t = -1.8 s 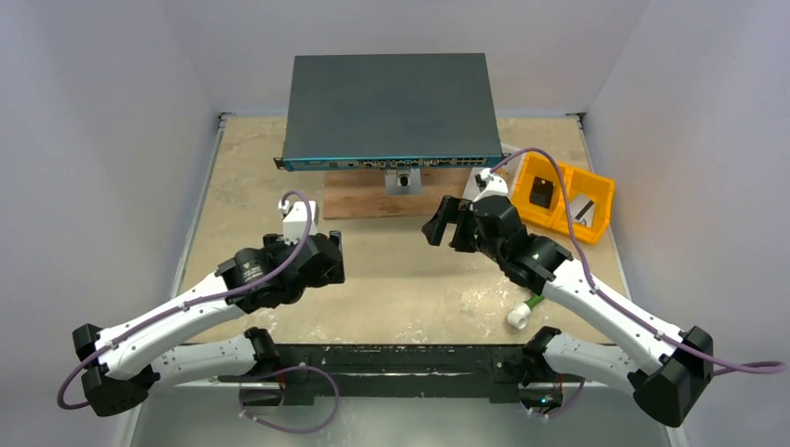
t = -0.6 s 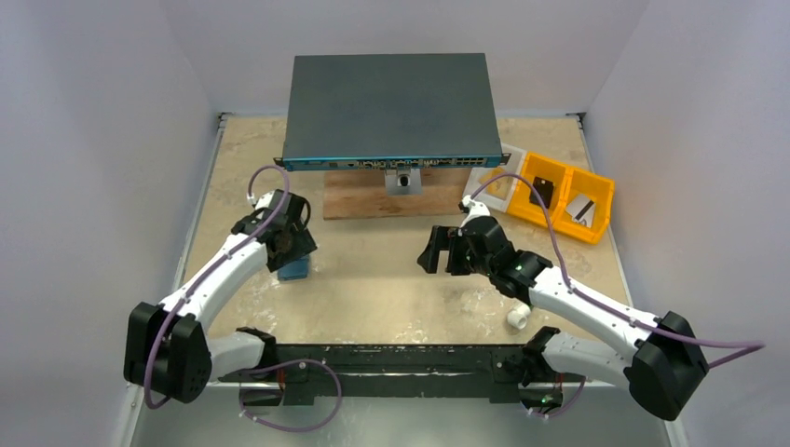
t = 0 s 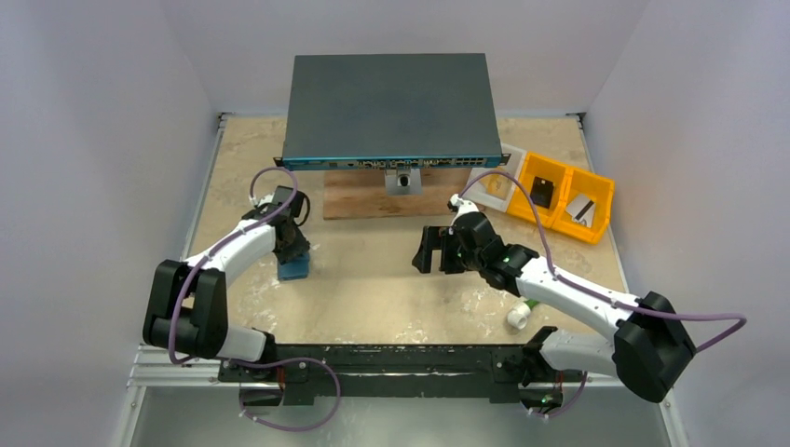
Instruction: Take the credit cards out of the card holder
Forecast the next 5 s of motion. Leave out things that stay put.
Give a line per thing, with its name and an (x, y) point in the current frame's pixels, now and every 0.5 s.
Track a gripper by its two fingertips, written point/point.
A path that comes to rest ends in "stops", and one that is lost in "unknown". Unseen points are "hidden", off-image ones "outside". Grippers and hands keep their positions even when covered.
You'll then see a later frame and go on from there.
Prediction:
blue card holder: (293, 261) (300, 261) (357, 292) (392, 300) (393, 300) (398, 300) (399, 301) (399, 301) (386, 305) stops
robot's left gripper: (292, 258)/(300, 253) (304, 257)/(306, 256) (362, 286)/(363, 286) (385, 289)/(399, 284) (358, 292)/(359, 291) (379, 305)/(380, 304) (380, 306)/(381, 306) (374, 307)/(375, 306) (386, 295)/(387, 295) (383, 300)/(384, 299) (373, 292)/(377, 291)
robot's right gripper: (413, 262)/(445, 260) (413, 262)/(444, 260) (410, 260)/(440, 260) (407, 270)/(437, 269) (400, 292)/(417, 289) (394, 292)/(403, 290) (401, 294)/(410, 292) (398, 296)/(406, 294) (392, 299)/(393, 298) (398, 295)/(399, 295) (405, 288)/(407, 287)

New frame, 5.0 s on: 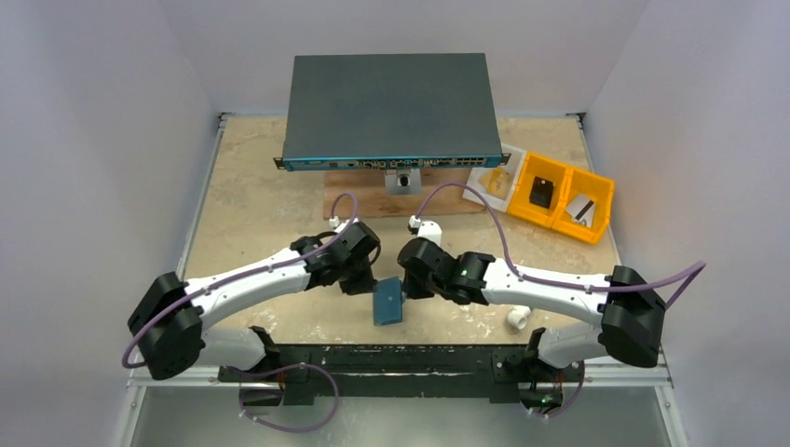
blue card holder: (388, 301) (377, 301) (371, 306) (374, 305) (382, 304) (384, 305) (384, 305) (381, 305) stops
robot's left gripper: (372, 289)/(375, 288) (349, 281)/(355, 280) (345, 287)/(351, 285) (351, 291)/(357, 289) (362, 299)/(368, 298) (369, 298)/(375, 297) (368, 301)/(373, 301) (360, 298)/(368, 297) (341, 303)/(347, 301) stops
robot's right gripper: (404, 286)/(406, 286) (386, 273)/(388, 273) (378, 279)/(380, 279) (403, 288)/(405, 288) (426, 294)/(428, 294) (424, 291)/(425, 291) (425, 293)/(427, 293) (426, 290)/(429, 290) (382, 278)/(400, 274) (367, 300)/(393, 291) (362, 307)/(387, 297)

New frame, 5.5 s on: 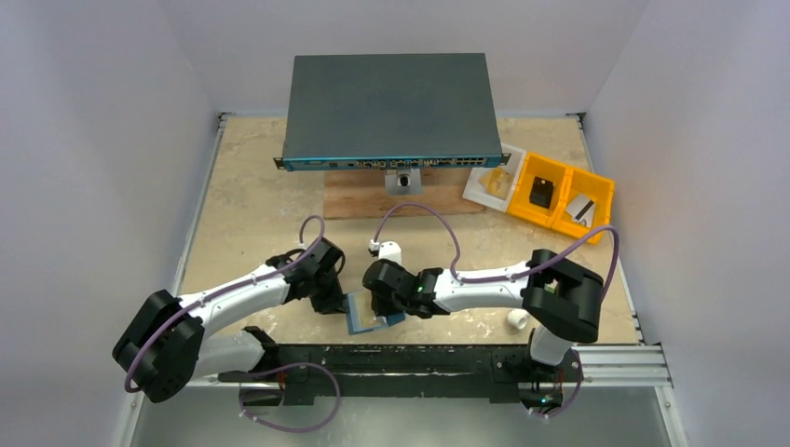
robot's left gripper: (345, 309)/(348, 308) (359, 294)/(362, 293) (368, 298)/(370, 298) (370, 296)/(372, 296) (379, 295)/(381, 295) (390, 297)/(392, 297) (393, 297)/(394, 297) (392, 297)/(394, 297) (376, 290)/(380, 290) (358, 307)/(359, 307) (359, 307)/(361, 307)
robot's right gripper: (375, 305)/(379, 304) (376, 304)/(378, 304) (377, 300)/(386, 299) (392, 297)/(400, 296) (406, 300)/(409, 300) (407, 303)/(409, 302) (395, 289)/(402, 288) (392, 306)/(396, 306) (390, 308)/(395, 308) (384, 308)/(390, 308) (381, 308)/(387, 308)

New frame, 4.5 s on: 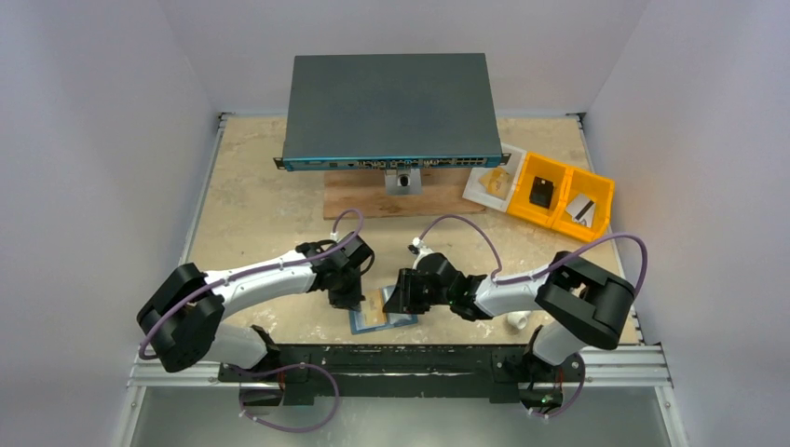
blue card holder: (383, 309) (383, 309) (383, 309) (385, 309) (385, 309) (385, 309) (390, 307) (405, 302) (410, 301) stops
gold credit card: (374, 307) (375, 307) (378, 306) (383, 306) (386, 305) (388, 305) (399, 302) (414, 297) (422, 294) (425, 284) (471, 257)
robot's left gripper: (358, 307)/(359, 307) (360, 307)/(361, 307) (363, 307)/(364, 307) (364, 307)/(366, 306) (364, 306)/(365, 306) (364, 306)/(365, 306) (363, 306)/(365, 305) (352, 306)/(353, 306) (359, 294)/(361, 293) (378, 281)/(381, 280) (376, 278)/(380, 278)
robot's right gripper: (384, 308)/(390, 309) (381, 308)/(387, 308) (383, 308)/(385, 308) (389, 306)/(391, 306) (389, 305)/(394, 306) (389, 305)/(390, 305) (401, 302)/(402, 302) (413, 297)/(414, 297) (418, 296)/(420, 296) (425, 282)/(426, 282) (472, 257)/(473, 257)

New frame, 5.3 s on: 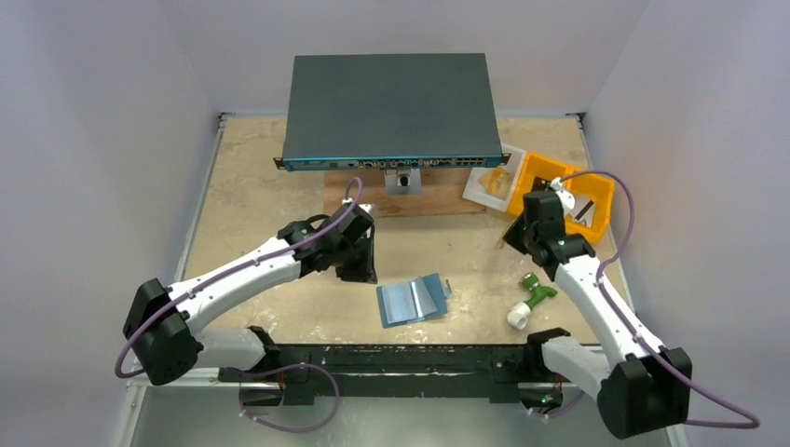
blue card holder: (412, 301) (412, 301) (412, 301) (412, 301) (412, 301) (412, 301) (407, 302) (396, 303) (383, 307) (375, 309) (375, 309)
gold credit card: (507, 237) (504, 179) (497, 183) stops
robot's left gripper: (372, 280)/(376, 280) (367, 281)/(371, 282) (360, 286)/(365, 286) (359, 285)/(364, 285) (360, 289)/(365, 289) (360, 292)/(365, 291) (358, 295)/(363, 294) (358, 296)/(363, 295) (359, 302)/(362, 302) (357, 307)/(364, 306) (364, 307)/(368, 306)
robot's right gripper: (508, 234)/(509, 235) (509, 169)/(510, 170) (493, 161)/(512, 175) (479, 198)/(502, 212) (435, 257)/(457, 261) (405, 298)/(427, 294) (394, 306)/(416, 301) (391, 304)/(398, 303) (379, 309)/(381, 309) stops

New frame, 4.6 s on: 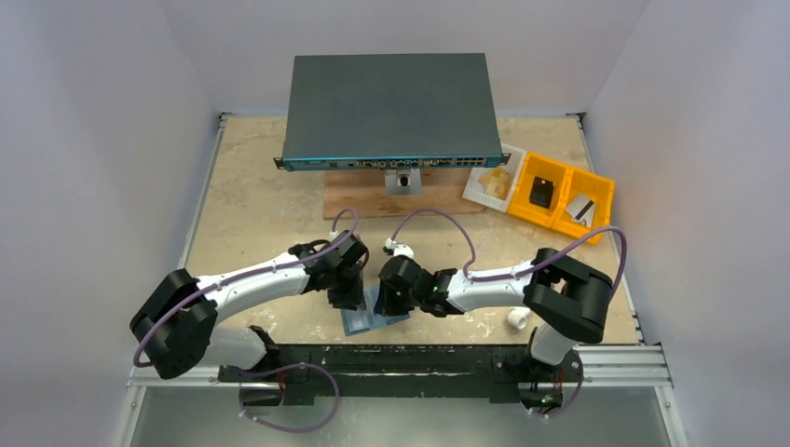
robot's left gripper: (357, 307)/(365, 306) (365, 307)/(367, 307) (363, 307)/(365, 307) (363, 305)/(365, 305) (368, 302)/(370, 302) (383, 295)/(385, 294) (389, 290)/(399, 289) (392, 290)/(411, 288) (391, 286)/(410, 284) (366, 286)/(383, 284) (341, 296)/(348, 294)
robot's right gripper: (376, 310)/(377, 310) (375, 310)/(376, 310) (374, 308)/(387, 306) (379, 302)/(392, 300) (387, 299)/(392, 298) (392, 291)/(397, 290) (406, 286)/(411, 285) (410, 287)/(415, 287) (409, 289)/(414, 289) (391, 291)/(397, 289) (365, 307)/(376, 302)

